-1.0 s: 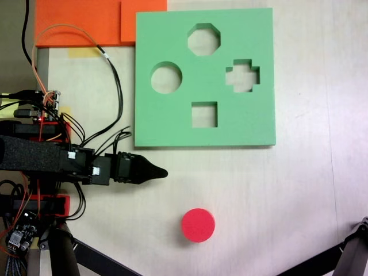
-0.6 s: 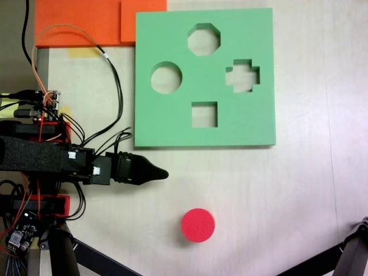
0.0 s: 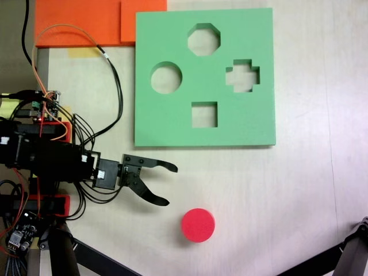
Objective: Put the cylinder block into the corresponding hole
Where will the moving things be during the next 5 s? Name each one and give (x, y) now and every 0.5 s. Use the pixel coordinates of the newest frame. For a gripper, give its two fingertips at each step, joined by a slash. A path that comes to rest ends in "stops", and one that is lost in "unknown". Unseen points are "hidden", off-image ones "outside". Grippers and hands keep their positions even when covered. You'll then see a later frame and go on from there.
red cylinder block: (198, 225) (198, 225) (201, 224) (189, 170) (177, 117) (165, 63) (168, 68) (168, 73) (167, 74) stops
black robot gripper: (177, 170)/(168, 203) (196, 194)/(174, 234) (220, 209)/(197, 247) (200, 155)/(193, 191) (179, 102)/(190, 134) (159, 48)/(186, 78) (161, 53)/(187, 82) (153, 68)/(178, 102) (159, 92)/(175, 122) (170, 118)/(175, 141) (174, 167)/(175, 168)

